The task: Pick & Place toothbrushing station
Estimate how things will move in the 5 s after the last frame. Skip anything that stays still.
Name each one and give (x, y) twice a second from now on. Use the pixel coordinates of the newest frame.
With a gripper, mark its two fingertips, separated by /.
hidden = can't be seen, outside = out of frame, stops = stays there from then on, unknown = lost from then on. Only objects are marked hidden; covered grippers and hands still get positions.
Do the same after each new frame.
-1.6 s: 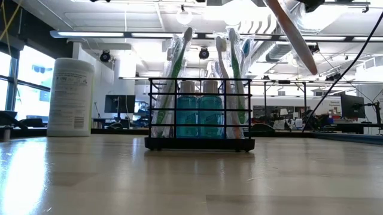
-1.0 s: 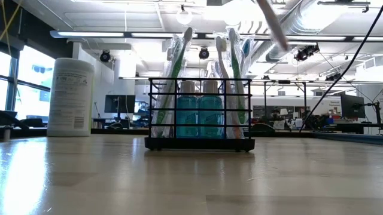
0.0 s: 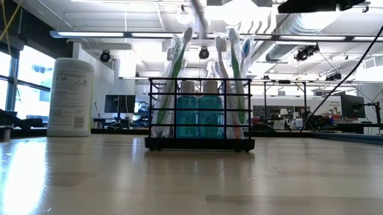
wrapped orange toothbrush: (194, 0) (181, 17) (168, 34) (160, 55) (160, 80) (163, 85) stops
robot's left gripper: outside outside outside (179, 21)/(180, 20) (175, 50)/(176, 49) (175, 61)/(177, 58) (173, 53)/(183, 40) (171, 5)/outside outside (153, 42)/(156, 39) (150, 76)/(149, 75)
robot's right gripper: (279, 9)/(281, 10) (264, 44)/(265, 45) (269, 59)/(269, 62) (278, 61)/(275, 67) (279, 61)/(276, 67) (279, 60)/(277, 67) (286, 62)/(281, 71) (293, 69)/(289, 80) (301, 88)/(298, 99) (305, 63)/(295, 85) (308, 46)/(299, 76)

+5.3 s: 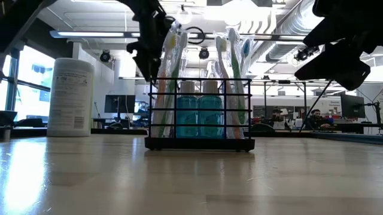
robot's left gripper: (156, 85)/(148, 82) (151, 101)/(142, 96) (163, 111)/(156, 106) (167, 119)/(160, 116) (171, 128)/(165, 127) (170, 133)/(164, 135) (176, 132)/(169, 134) (177, 142)/(169, 144) (168, 144)/(167, 145) (153, 135)/(153, 135) (140, 90)/(140, 90)
robot's right gripper: (304, 46)/(297, 76) (305, 43)/(299, 76) (302, 44)/(297, 76) (303, 45)/(298, 77) (300, 43)/(295, 75) (287, 30)/(284, 65) (288, 29)/(284, 65) (288, 30)/(284, 65) (289, 30)/(285, 65) (290, 31)/(284, 64) (307, 28)/(291, 60)

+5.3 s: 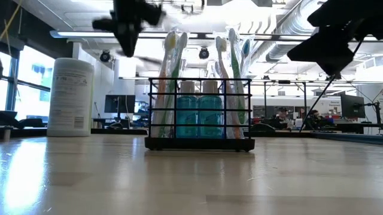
wrapped dark gray toothbrush: (145, 59) (160, 2) hidden hidden hidden hidden hidden hidden (280, 5) hidden hidden
robot's left gripper: (130, 59)/(130, 59) (141, 8)/(141, 8) outside outside outside outside outside outside outside outside outside
robot's right gripper: (309, 25)/(290, 57) (293, 29)/(276, 55) (287, 11)/(270, 41) outside outside outside outside outside outside outside outside

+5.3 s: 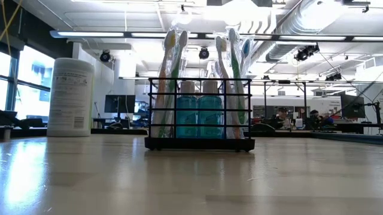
wrapped dark gray toothbrush: hidden (288, 2) (235, 27) (228, 44) (228, 37) (230, 41) (234, 43) (233, 51) (226, 68) (227, 78) (234, 78)
robot's left gripper: outside outside (117, 11)/outside (113, 24)/(108, 12) (116, 17)/(110, 4) (116, 17)/(110, 4) (116, 16)/(110, 3) (116, 15)/(110, 2) (116, 15)/(108, 0) (118, 23)/(110, 10) (118, 21)/(109, 10)
robot's right gripper: outside outside outside (216, 22)/(215, 23) (217, 22)/(216, 23) (220, 13)/(219, 14) (224, 13)/(223, 15) (221, 30)/(220, 31) (213, 54)/(212, 55) (213, 72)/(211, 75) (230, 68)/(227, 74)

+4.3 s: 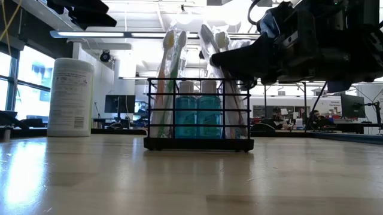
wrapped dark gray toothbrush: (226, 78) (229, 78) (239, 78) stops
robot's left gripper: (117, 21)/(109, 8) (118, 21)/(109, 10) (119, 20)/(108, 10) (118, 20)/(108, 10) (119, 19)/(108, 10) (108, 32)/(105, 31) (94, 42)/(94, 42) (70, 44)/(70, 44) (62, 50)/(61, 50) (65, 44)/(64, 43) (66, 45)/(65, 45)
robot's right gripper: (212, 65)/(212, 66) (221, 67)/(215, 75) (237, 53)/(232, 63) (244, 46)/(239, 56) (288, 35)/(278, 47) (318, 40)/(317, 41) (318, 54)/(318, 54) (310, 56)/(310, 56) (302, 48)/(302, 49) (303, 21)/(302, 21) (293, 71)/(292, 71)

